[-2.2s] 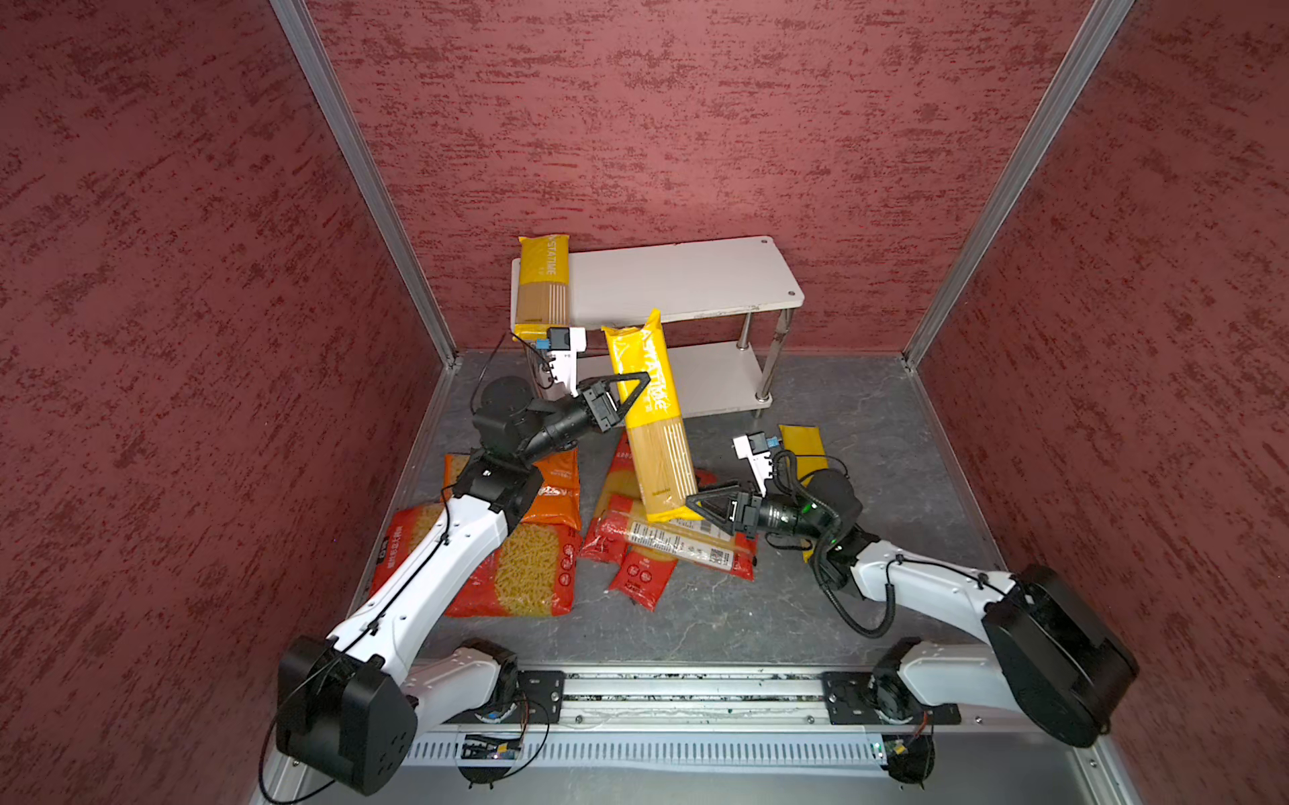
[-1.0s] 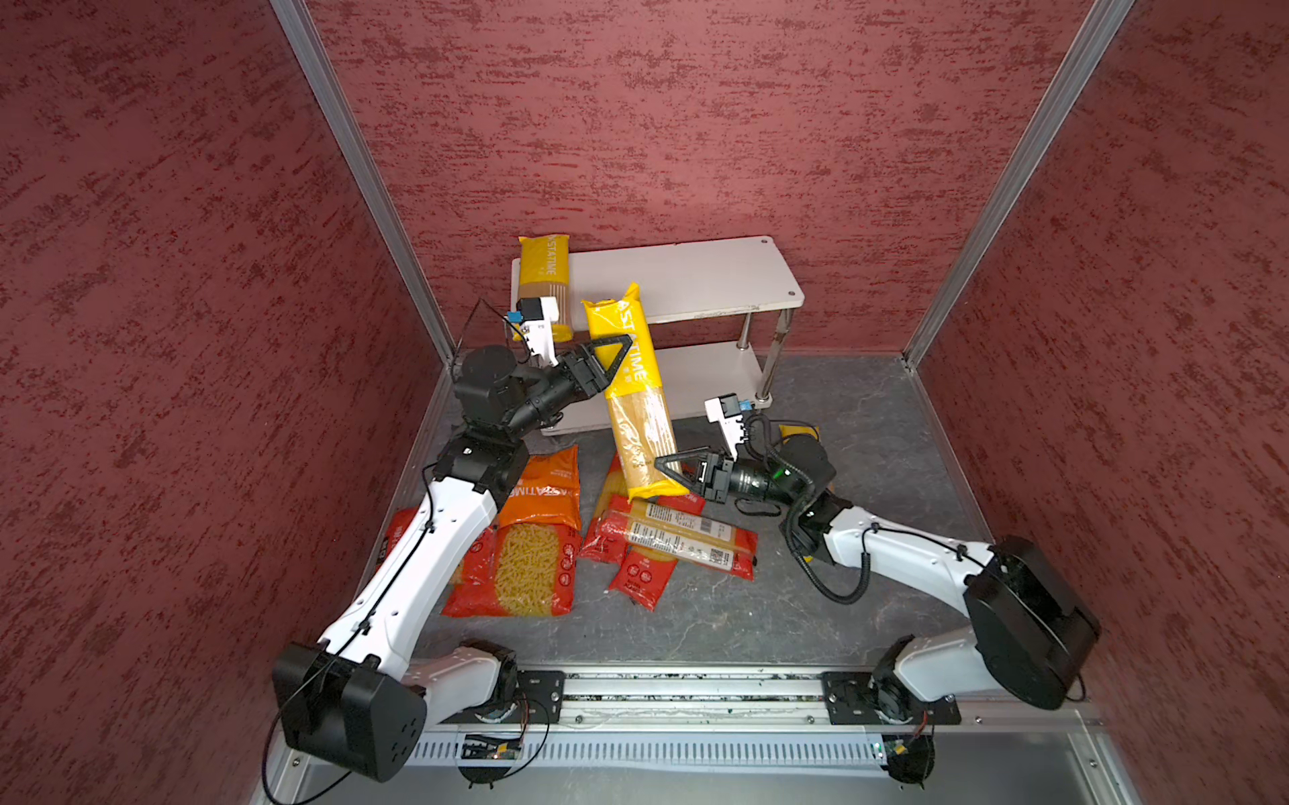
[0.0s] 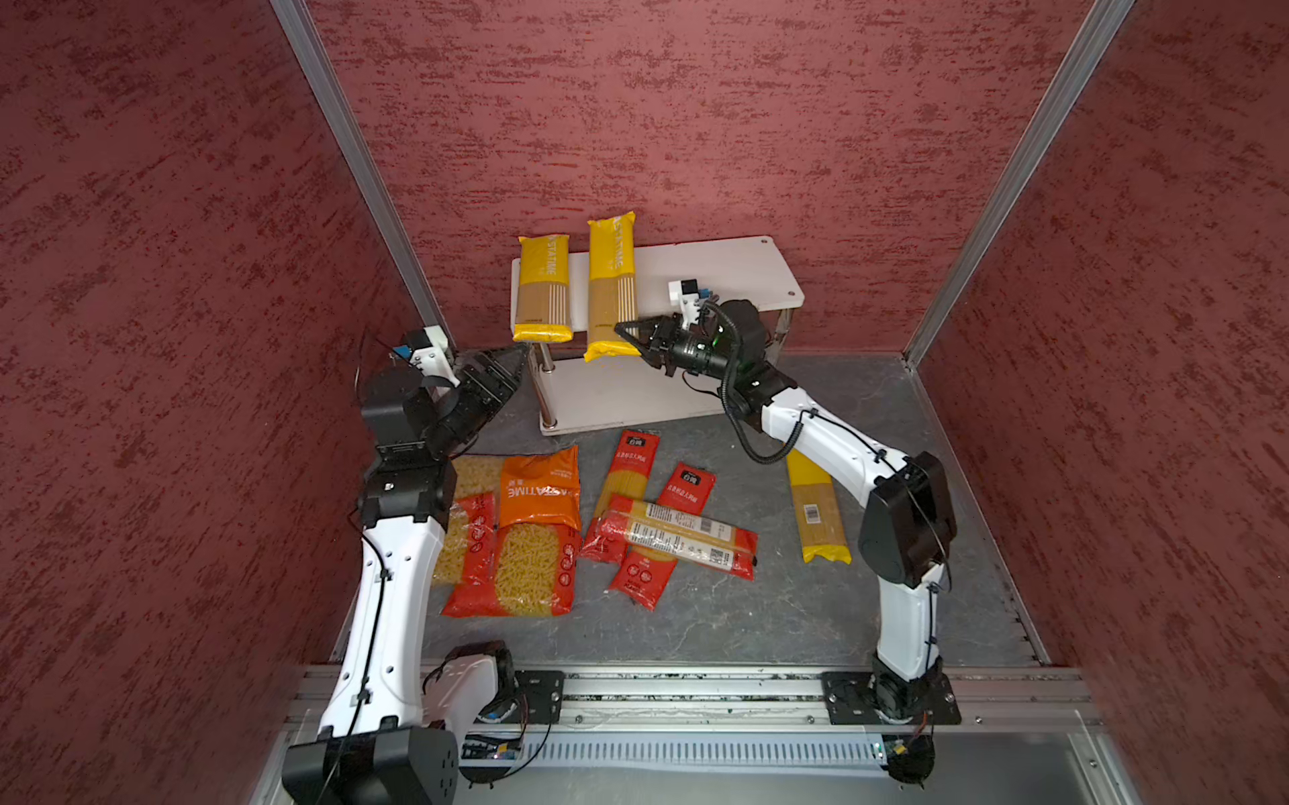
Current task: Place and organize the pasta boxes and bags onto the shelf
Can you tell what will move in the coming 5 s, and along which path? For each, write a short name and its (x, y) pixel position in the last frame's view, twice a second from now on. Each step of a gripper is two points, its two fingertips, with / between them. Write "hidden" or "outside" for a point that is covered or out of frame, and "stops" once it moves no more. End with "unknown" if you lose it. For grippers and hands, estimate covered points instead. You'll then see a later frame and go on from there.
robot's left gripper: (506, 370)/(525, 347) (517, 365)/(534, 343) (538, 363)/(555, 343) (535, 360)/(549, 339) (526, 346)/(537, 326) (531, 334)/(534, 326) (532, 333)/(533, 328) (533, 339)/(534, 333) (531, 349)/(537, 332) (532, 398)/(548, 381) (636, 483)/(664, 480)
robot's right gripper: (619, 325)/(620, 328) (615, 314)/(618, 328) (626, 332)/(631, 347) (606, 333)/(614, 349) (601, 331)/(605, 337) (596, 326)/(599, 331) (599, 325)/(602, 329) (599, 321)/(601, 326) (602, 328)/(609, 341) (656, 363)/(664, 376) (754, 432)/(772, 446)

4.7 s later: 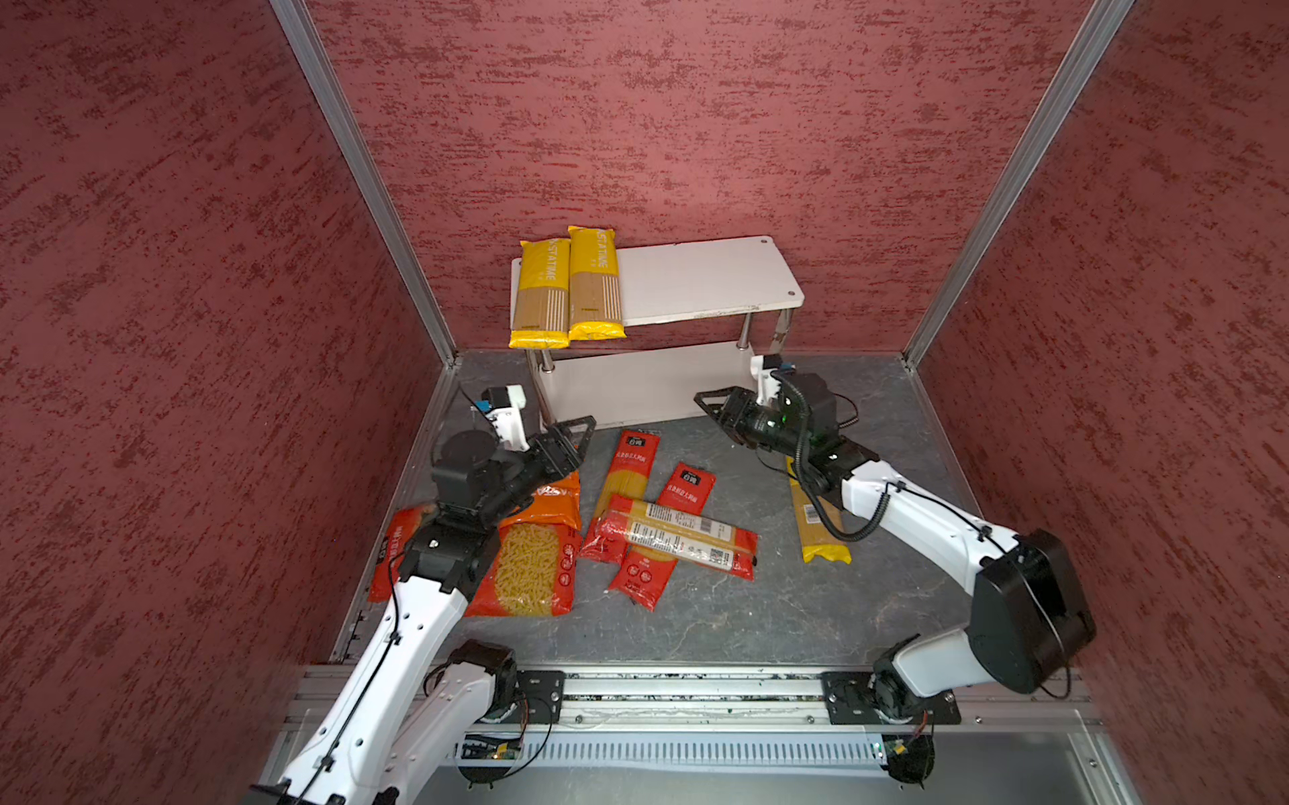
yellow spaghetti bag: (814, 493) (814, 493) (806, 492) (799, 492) (792, 491) (792, 491) (794, 491) (794, 495) (779, 495) (770, 495) (753, 502)
robot's left gripper: (571, 430)/(593, 421) (672, 495)/(703, 498) (708, 501)/(739, 507) (723, 501)/(754, 508) (727, 507)/(757, 512) (726, 506)/(756, 512) (723, 505)/(753, 510) (757, 528)/(784, 554) (748, 529)/(767, 568) (758, 513)/(771, 543) (756, 511)/(762, 523)
robot's right gripper: (698, 395)/(707, 405) (787, 455)/(808, 470) (818, 491)/(840, 510) (794, 493)/(815, 512) (810, 477)/(824, 498) (806, 477)/(811, 485) (807, 475)/(807, 476) (802, 476)/(803, 477) (790, 472)/(790, 473) (778, 475)/(779, 475) (776, 468)/(776, 470)

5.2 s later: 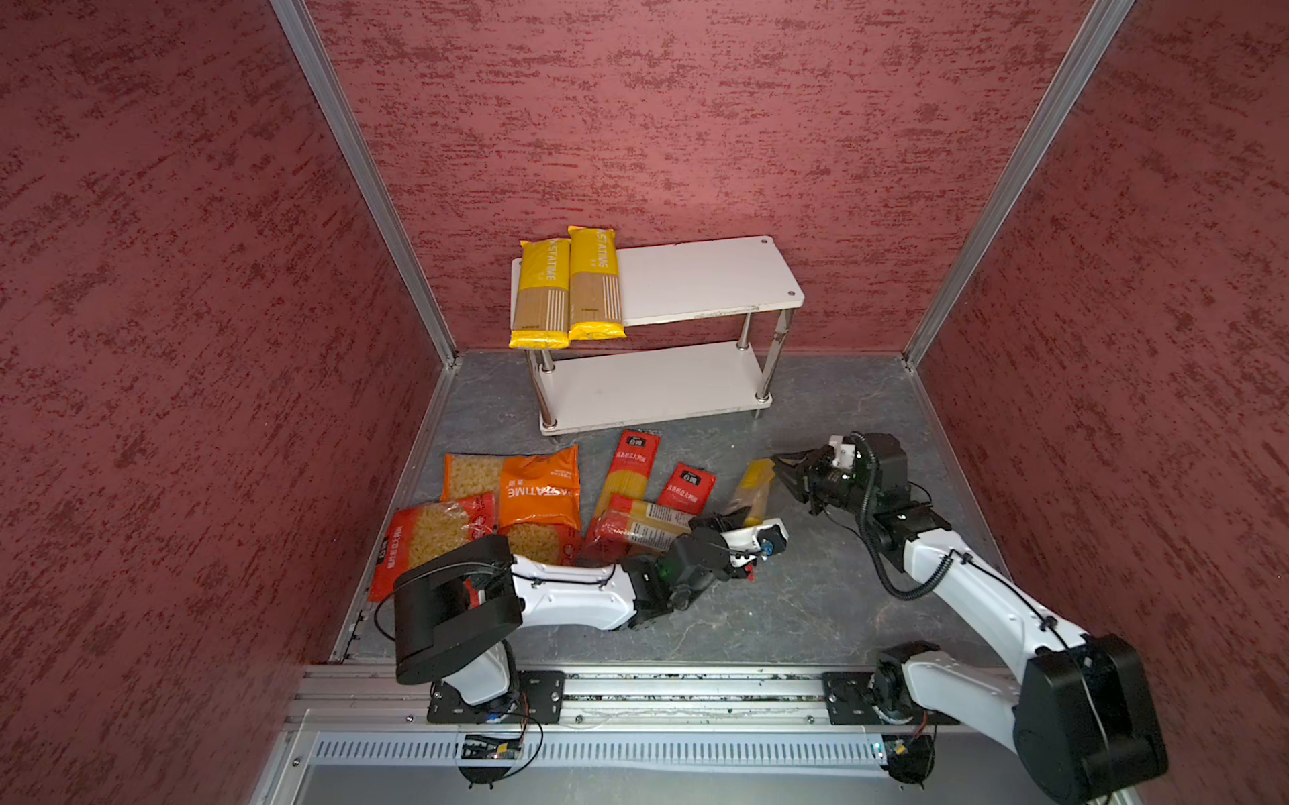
yellow spaghetti bag: (745, 505) (701, 491) (679, 449) (694, 486) (687, 491) (689, 491) (693, 495) (697, 480) (696, 439) (694, 431) (688, 408)
robot's left gripper: (749, 509)/(755, 520) (713, 474)/(719, 483) (656, 433)/(662, 440) (665, 463)/(669, 472) (665, 466)/(668, 474) (673, 460)/(676, 468) (673, 432)/(679, 445) (629, 390)/(649, 410) (665, 460)/(684, 473) (687, 457)/(692, 464) (690, 456)/(693, 459)
robot's right gripper: (771, 458)/(772, 466) (770, 433)/(777, 448) (745, 443)/(760, 438) (684, 466)/(694, 445) (693, 492)/(700, 464) (686, 497)/(689, 481) (685, 490)/(686, 484) (693, 473)/(695, 469) (697, 419)/(699, 416) (694, 415)/(695, 412) (702, 413)/(706, 403)

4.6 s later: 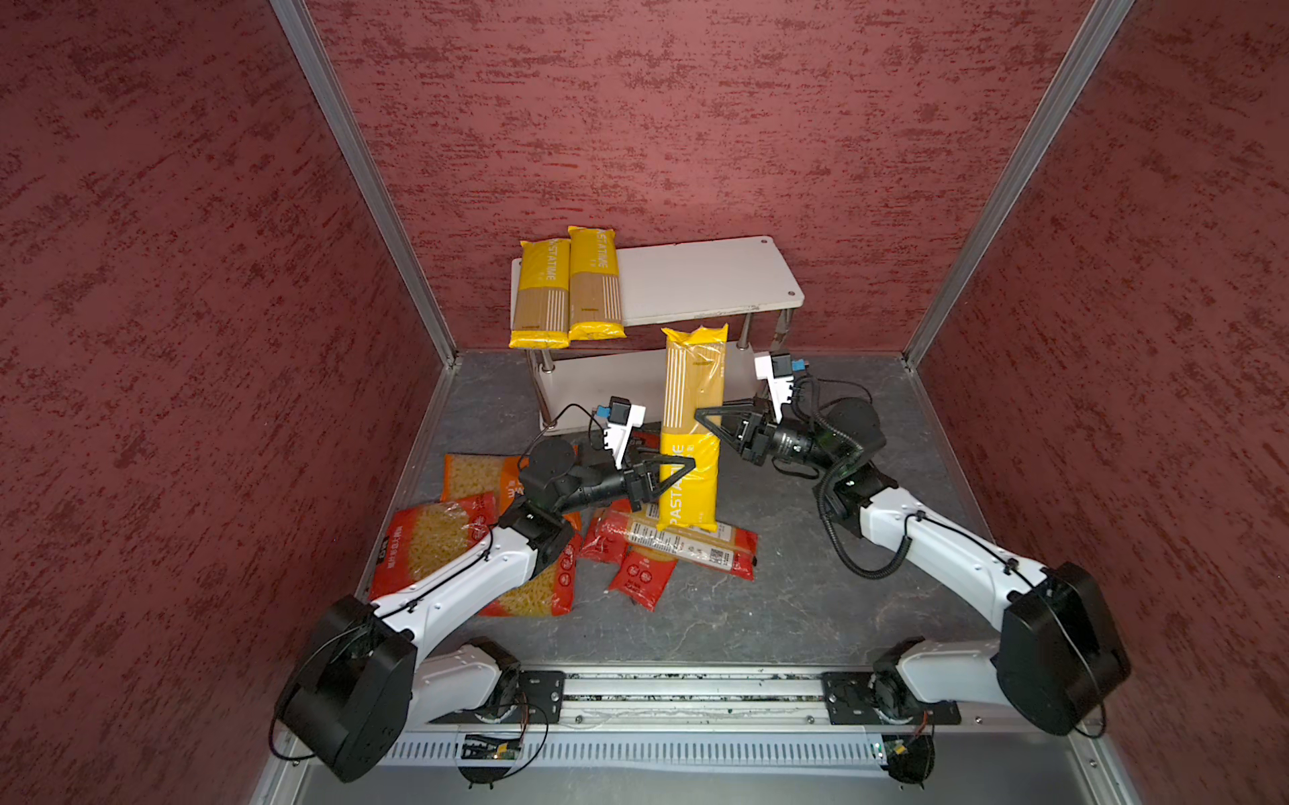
yellow spaghetti bag: (693, 429) (686, 401) (680, 373) (677, 359) (681, 347) (684, 333) (681, 329) (668, 306) (649, 291) stops
robot's left gripper: (690, 458)/(693, 462) (688, 448)/(692, 451) (683, 386)/(687, 384) (685, 384)/(689, 381) (693, 372)/(697, 369) (693, 354)/(699, 347) (680, 364)/(689, 351) (654, 401)/(664, 389) (617, 431)/(635, 424) (605, 447)/(626, 442) (593, 459)/(617, 454)
robot's right gripper: (695, 413)/(696, 410) (708, 413)/(714, 403) (707, 428)/(713, 425) (706, 425)/(713, 424) (704, 428)/(709, 427) (711, 403)/(710, 404) (709, 379)/(709, 381) (694, 350)/(694, 353) (662, 330)/(663, 335) (658, 325)/(659, 329) (664, 350)/(670, 359)

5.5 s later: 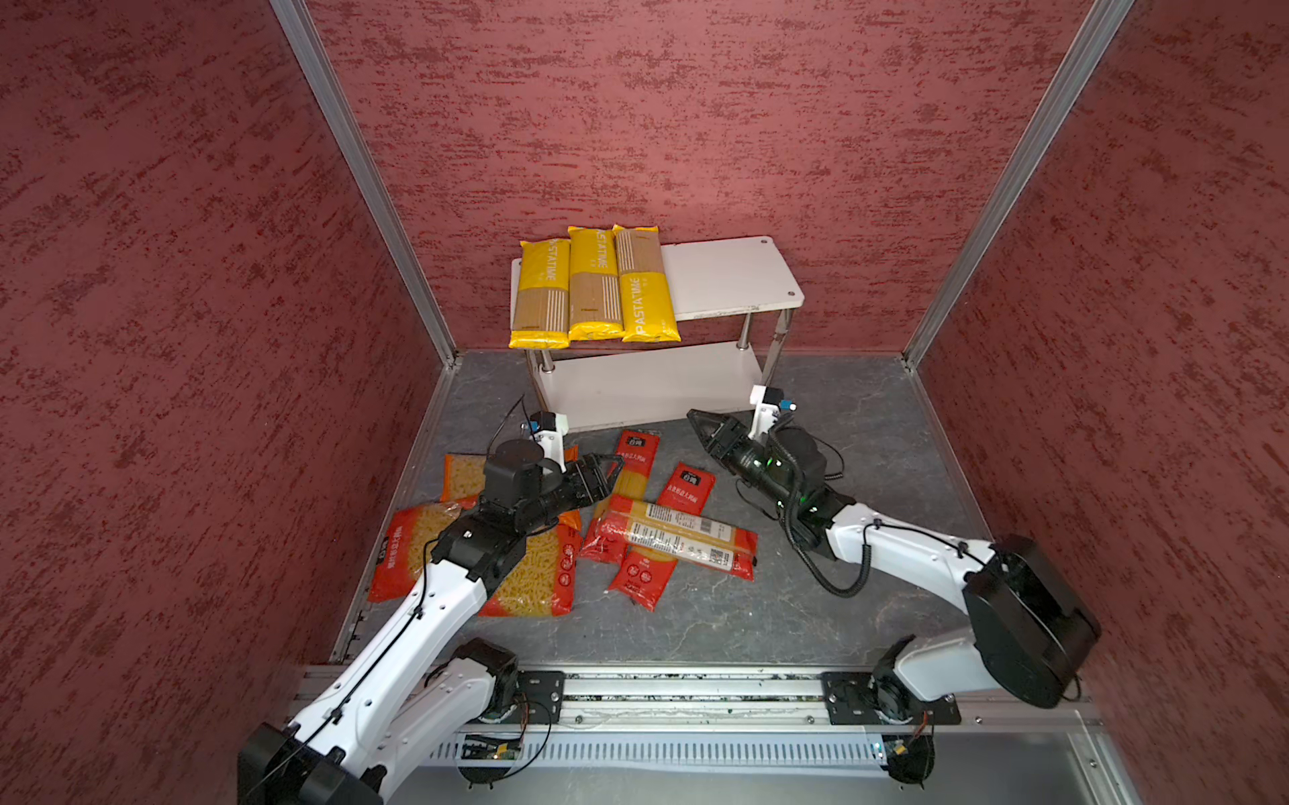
robot's left gripper: (597, 468)/(622, 460) (612, 505)/(641, 501) (598, 526)/(631, 521) (574, 535)/(602, 525) (593, 533)/(619, 524) (621, 519)/(647, 514) (608, 521)/(636, 518) (616, 506)/(644, 504) (637, 531)/(663, 529) (630, 527)/(656, 525) (627, 518)/(654, 518)
robot's right gripper: (690, 413)/(697, 421) (715, 476)/(732, 483) (720, 512)/(738, 518) (731, 538)/(752, 546) (737, 553)/(759, 561) (729, 538)/(753, 545) (735, 533)/(759, 542) (695, 559)/(717, 570) (694, 546)/(708, 566) (688, 520)/(695, 540) (696, 521)/(700, 530)

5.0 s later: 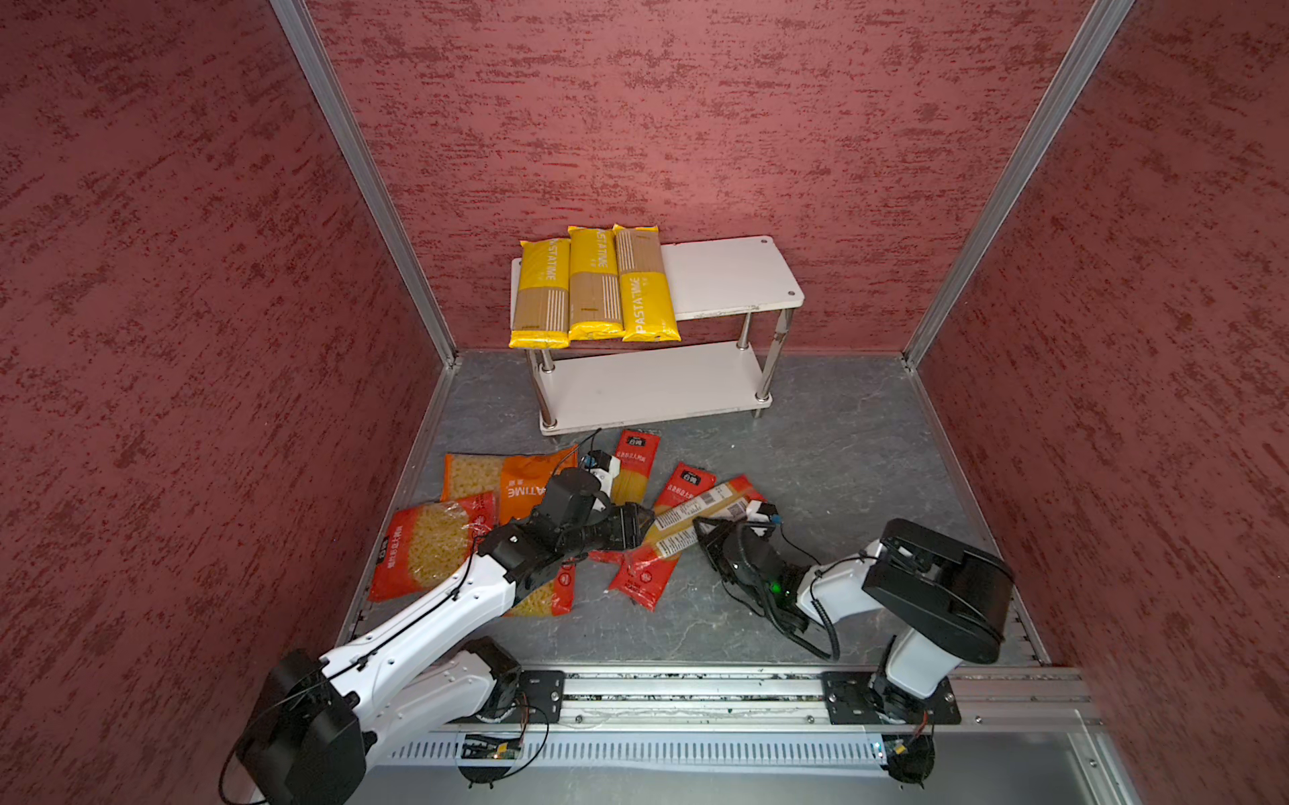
red spaghetti bag: (691, 521) (729, 503) (753, 485) (757, 486) (756, 485) (754, 483) (751, 483) (720, 500) (683, 516) (674, 517) (671, 517)
robot's left gripper: (626, 517)/(654, 518) (649, 514)/(677, 526) (725, 526)/(758, 562) (720, 525)/(750, 559) (710, 516)/(740, 547) (685, 513)/(710, 540) (699, 518)/(707, 527) (691, 533)/(700, 540) (665, 541)/(673, 542) (661, 550)/(667, 547) (656, 551)/(660, 548)
robot's right gripper: (697, 520)/(702, 528) (728, 497)/(733, 500) (744, 490)/(749, 494) (751, 485)/(755, 489) (751, 486)/(754, 491) (744, 481)/(747, 486) (744, 476)/(749, 485) (741, 464)/(753, 480) (753, 456)/(765, 471) (739, 500)/(751, 516) (723, 504)/(734, 519)

